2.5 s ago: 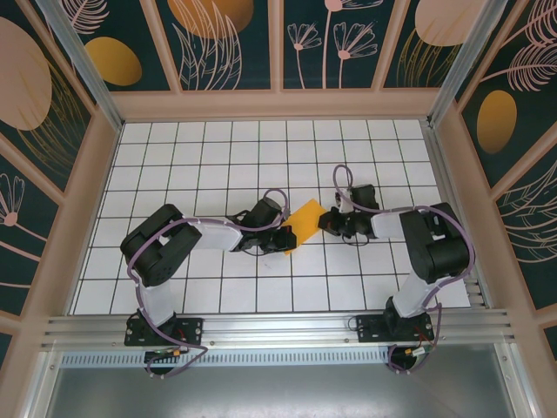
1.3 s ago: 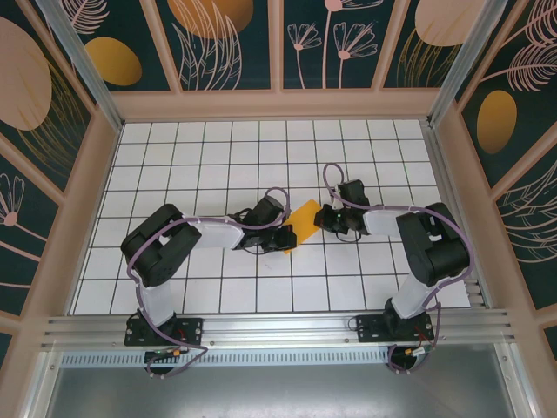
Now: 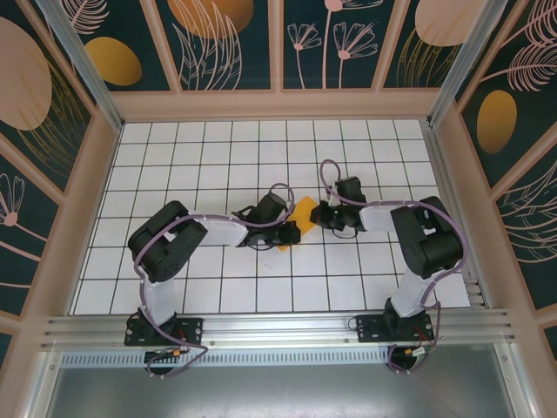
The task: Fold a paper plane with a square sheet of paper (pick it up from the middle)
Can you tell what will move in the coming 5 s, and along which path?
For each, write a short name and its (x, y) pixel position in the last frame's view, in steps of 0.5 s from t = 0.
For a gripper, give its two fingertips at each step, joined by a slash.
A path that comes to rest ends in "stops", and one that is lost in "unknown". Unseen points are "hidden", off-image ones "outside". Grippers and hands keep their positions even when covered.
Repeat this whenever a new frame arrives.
orange folded paper: (294, 223) (294, 223) (294, 223) (294, 223) (292, 222) (290, 221) (288, 221) stops
robot's left gripper: (298, 239)/(299, 239) (288, 248)/(289, 248) (282, 251)/(283, 251) (268, 220)/(277, 220) (244, 209)/(259, 205) (235, 209)/(253, 204) (231, 212)/(253, 205) (226, 214)/(252, 206) (238, 229)/(257, 220) (248, 233)/(264, 224) (256, 244)/(273, 236)
robot's right gripper: (312, 219)/(312, 219) (311, 219)/(311, 219) (311, 219)/(311, 219) (312, 208)/(314, 208) (301, 200)/(315, 204) (291, 201)/(304, 201) (284, 193)/(297, 194) (282, 204)/(294, 205) (276, 207)/(286, 208) (287, 198)/(297, 199) (288, 198)/(298, 199)

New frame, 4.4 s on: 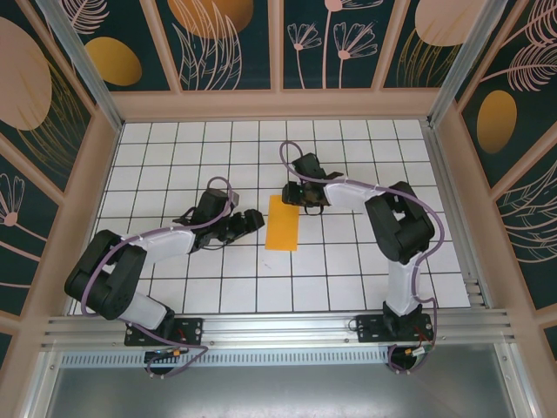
robot's left gripper: (246, 231)/(263, 222) (255, 243)/(272, 235) (261, 248)/(278, 238) (266, 247)/(281, 238) (269, 241)/(284, 232) (264, 238)/(281, 229) (266, 240)/(282, 232) (273, 236)/(287, 229) (276, 221)/(292, 216) (273, 226)/(288, 223) (276, 231)/(286, 228)

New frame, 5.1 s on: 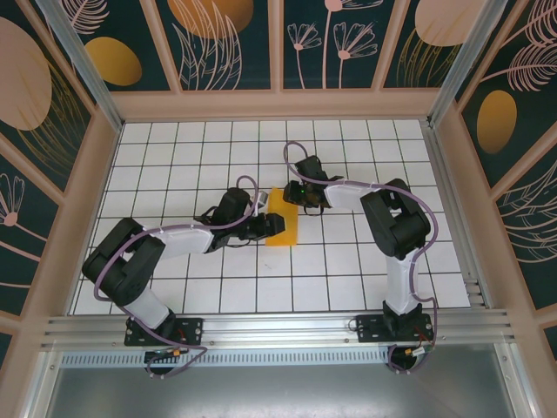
robot's left gripper: (278, 229)/(286, 226) (275, 230)/(280, 228) (268, 233)/(273, 232) (274, 226)/(282, 223) (280, 225)/(288, 222) (281, 225)/(286, 224) (281, 223)/(283, 222) (281, 223)/(283, 223) (281, 223)/(283, 223) (283, 221)/(287, 220) (286, 223)/(290, 221)
robot's right gripper: (289, 196)/(298, 198) (289, 196)/(298, 198) (289, 196)/(298, 198) (289, 196)/(298, 198) (289, 196)/(297, 198) (291, 196)/(299, 199) (293, 209)/(301, 211) (289, 217)/(296, 219) (290, 221)/(291, 222) (295, 223)/(295, 223) (295, 220)/(295, 220)

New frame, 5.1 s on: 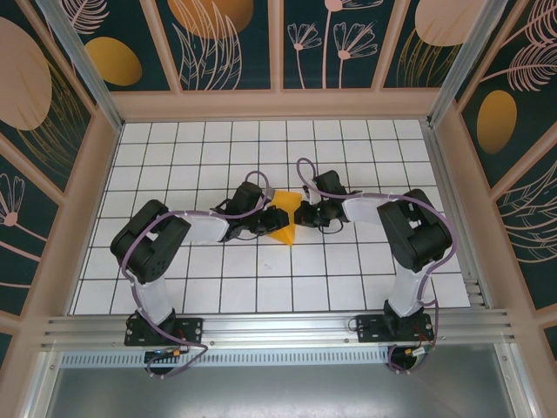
robot's right gripper: (295, 221)/(295, 221) (295, 220)/(295, 220) (295, 220)/(295, 220) (294, 220)/(295, 220) (294, 218)/(298, 218) (293, 220)/(293, 220) (288, 234)/(288, 234) (289, 238)/(289, 238) stops

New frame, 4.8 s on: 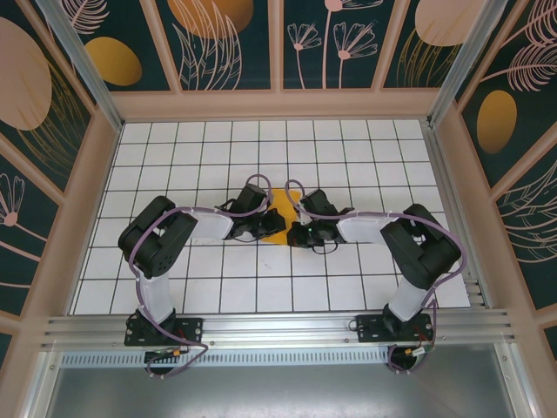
robot's left gripper: (283, 227)/(285, 227) (283, 227)/(285, 227) (283, 227)/(285, 226) (279, 223)/(282, 222) (274, 215)/(276, 214) (266, 202)/(268, 202) (260, 194)/(263, 193) (275, 212)/(277, 211) stops
robot's right gripper: (290, 242)/(290, 242) (289, 240)/(289, 240) (290, 241)/(290, 241) (291, 241)/(291, 241) (291, 240)/(291, 240) (291, 238)/(291, 238) (291, 238)/(291, 238) (294, 237)/(295, 237) (287, 225)/(290, 226) (283, 223)/(284, 223) (284, 228)/(286, 228)

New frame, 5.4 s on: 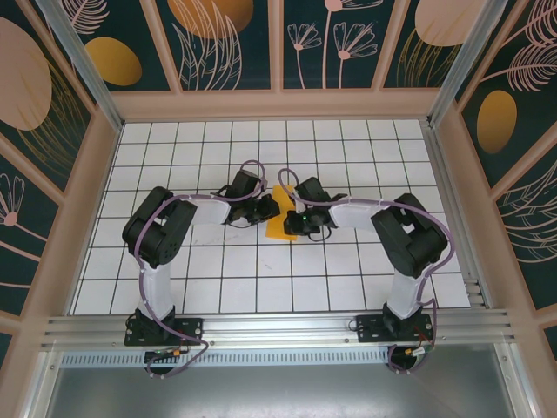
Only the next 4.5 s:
robot's right gripper: (287, 231)/(288, 231) (291, 234)/(292, 234) (290, 218)/(294, 219) (290, 224)/(293, 224) (288, 229)/(289, 229) (287, 234)/(288, 234) (288, 236)/(289, 237) stops

